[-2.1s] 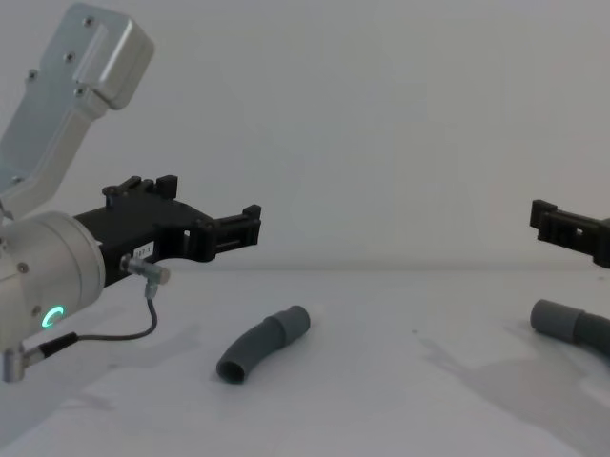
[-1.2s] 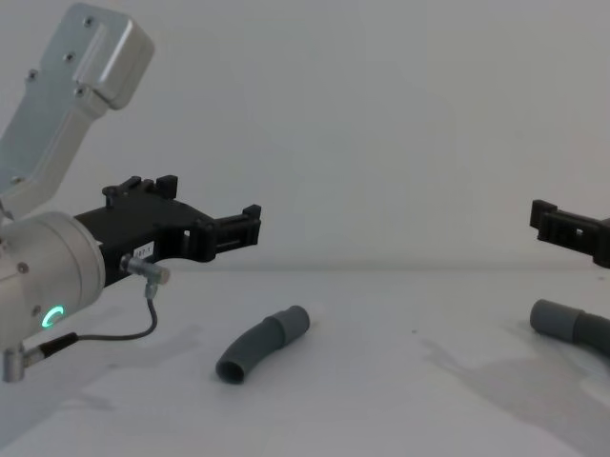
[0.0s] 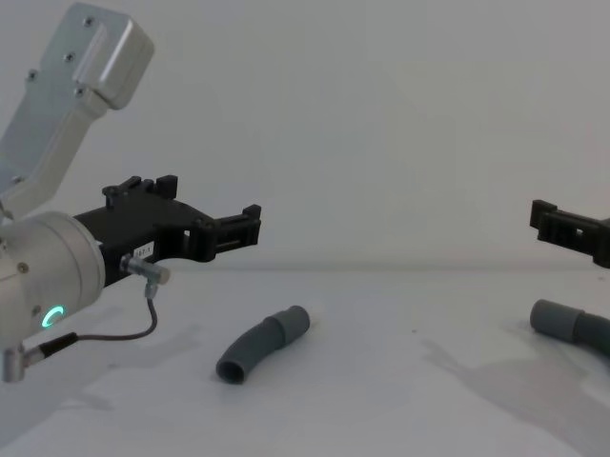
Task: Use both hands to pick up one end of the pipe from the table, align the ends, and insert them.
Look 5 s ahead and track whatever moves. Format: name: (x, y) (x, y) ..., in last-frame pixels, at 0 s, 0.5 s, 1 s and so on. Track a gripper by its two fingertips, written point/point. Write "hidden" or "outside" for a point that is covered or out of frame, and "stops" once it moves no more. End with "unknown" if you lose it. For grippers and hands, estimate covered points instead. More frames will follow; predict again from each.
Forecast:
left gripper: (254, 223)/(168, 189) (254, 226)/(169, 190) (250, 253)/(168, 220) (266, 271)/(187, 240) (286, 287)/(211, 259) (293, 300)/(224, 273) (303, 310)/(236, 283) (317, 316)/(250, 289) (331, 324)/(265, 296) (341, 337)/(276, 309) (342, 347)/(280, 320)

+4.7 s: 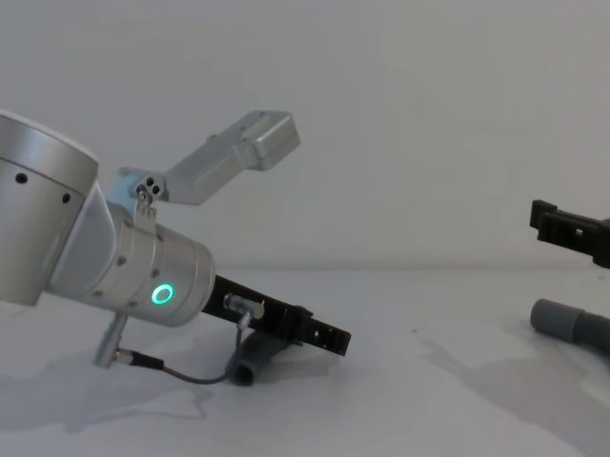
gray hose with white connector: (272, 340) (279, 343) (283, 345) (287, 347) stops
left gripper: (344, 344)/(279, 315) (341, 349)/(281, 323) (334, 349)/(290, 328) (327, 348)/(299, 332) (323, 348)/(304, 335) stops
right gripper: (539, 217)/(608, 193) (539, 217)/(608, 193) (545, 214)/(608, 192) (551, 211)/(608, 191) (575, 211)/(608, 194) (605, 226)/(608, 210) (594, 255)/(608, 238) (573, 287)/(608, 270) (561, 319)/(608, 299) (552, 336)/(608, 313) (554, 339)/(606, 319)

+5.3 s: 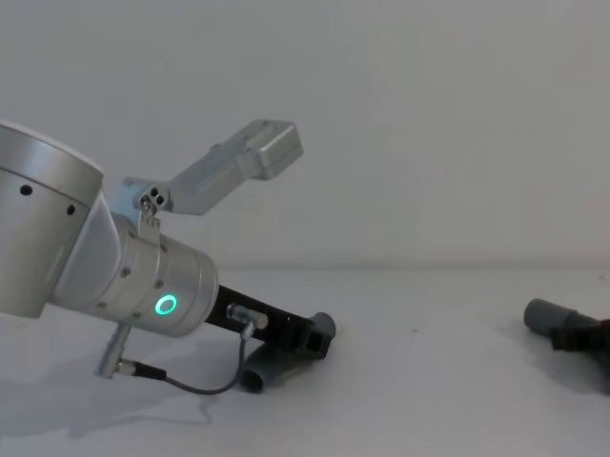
gray hose with white connector: (289, 348) (289, 348) (289, 343) (292, 311) (304, 265) (310, 245) (312, 229) (312, 212) (317, 202) (320, 195) (323, 193)
gray hose with open socket: (580, 334) (577, 338) (576, 333) (572, 295) (574, 222) (574, 188) (571, 182) (578, 193) (594, 213) (605, 226) (606, 230)
left gripper: (323, 348)/(304, 335) (323, 348)/(304, 335) (324, 342)/(305, 330) (329, 310)/(310, 297) (342, 267)/(324, 253) (350, 253)/(332, 235) (345, 243)/(332, 217) (344, 229)/(335, 200) (346, 220)/(340, 189) (349, 214)/(344, 181) (351, 212)/(347, 179)
right gripper: (557, 339)/(604, 322) (571, 338)/(590, 328) (570, 332)/(589, 323) (565, 292)/(584, 284) (567, 219)/(585, 212) (568, 187)/(585, 178) (568, 181)/(584, 174) (578, 190)/(593, 180) outside outside outside

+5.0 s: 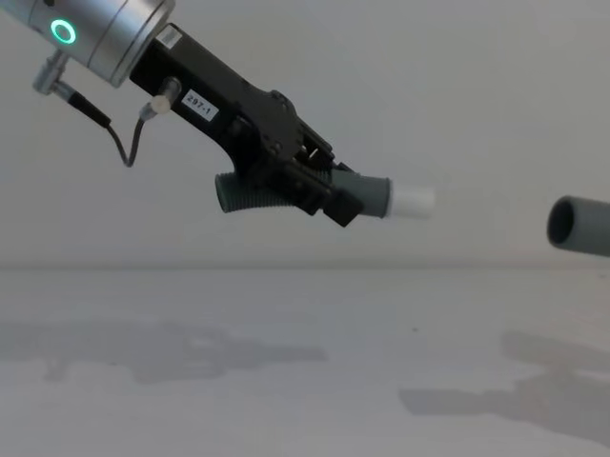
gray hose with white connector: (323, 193) (334, 189) (337, 190) (343, 193) (347, 195) (350, 197) (353, 198) (355, 195) (358, 192) (361, 189) (362, 187)
gray hose with open socket: (606, 230) (600, 256) (596, 255) (587, 246) (578, 237) (570, 229) (561, 220) (561, 218) (560, 217) stops
left gripper: (351, 212)/(347, 179) (361, 208)/(358, 174) (366, 210)/(363, 175) (370, 213)/(368, 177) (374, 214)/(371, 178) (376, 216)/(372, 181) (377, 217)/(374, 183) (381, 214)/(378, 180) (385, 211)/(382, 176) (388, 208)/(384, 172) (389, 206)/(385, 170)
right gripper: outside outside outside (603, 244)/(608, 230) (596, 238)/(604, 225) (585, 229)/(594, 215) (573, 220)/(585, 206) (572, 218)/(584, 204) (570, 217)/(583, 203) stops

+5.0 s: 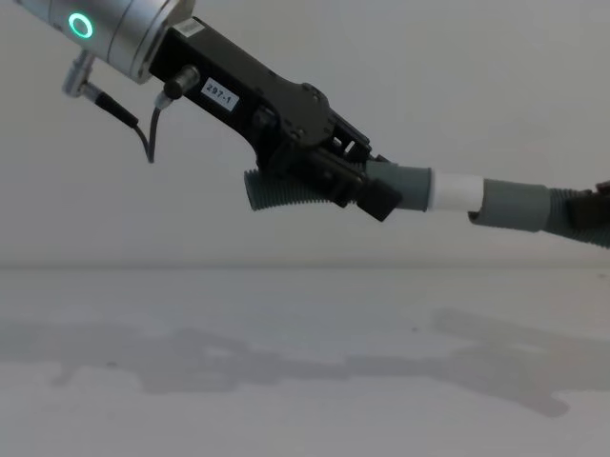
gray hose with white connector: (362, 187) (362, 187) (352, 187) (341, 187) (343, 187) (346, 187) (346, 187) (345, 186) (346, 185) (350, 188) (351, 187)
gray hose with open socket: (561, 212) (571, 214) (573, 219) (576, 224) (573, 222) (571, 220) (567, 217) (562, 213) (556, 211) (551, 212) (547, 210)
left gripper: (389, 206)/(385, 170) (389, 206)/(385, 170) (378, 206)/(375, 171) (368, 206)/(364, 172) (370, 206)/(366, 172) (372, 207)/(368, 172) (372, 206)/(368, 171) (371, 205)/(368, 170) (372, 204)/(368, 170) (376, 207)/(372, 173) (377, 207)/(373, 173)
right gripper: (572, 213)/(584, 200) (583, 216)/(596, 203) (585, 221)/(598, 207) (586, 226)/(600, 211) (584, 224)/(597, 210) (583, 222)/(595, 208) (579, 219)/(591, 205) (574, 215)/(586, 201) (568, 213)/(581, 199) (560, 213)/(574, 200) (556, 210)/(569, 197)

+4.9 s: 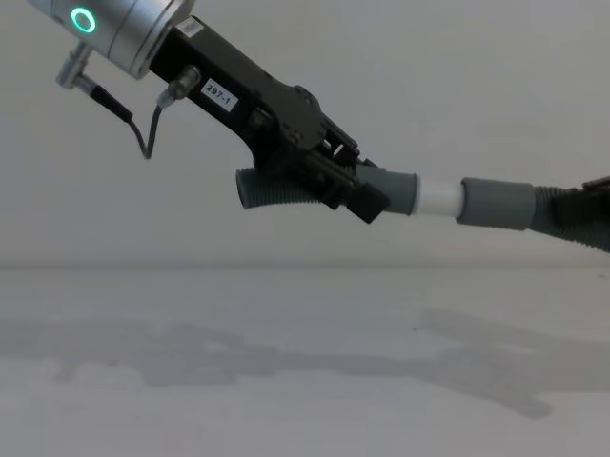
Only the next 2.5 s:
gray hose with white connector: (351, 189) (352, 182) (352, 179) stops
left gripper: (376, 208)/(373, 174) (378, 200)/(376, 168) (381, 196)/(377, 164) (383, 193)/(378, 160) stops

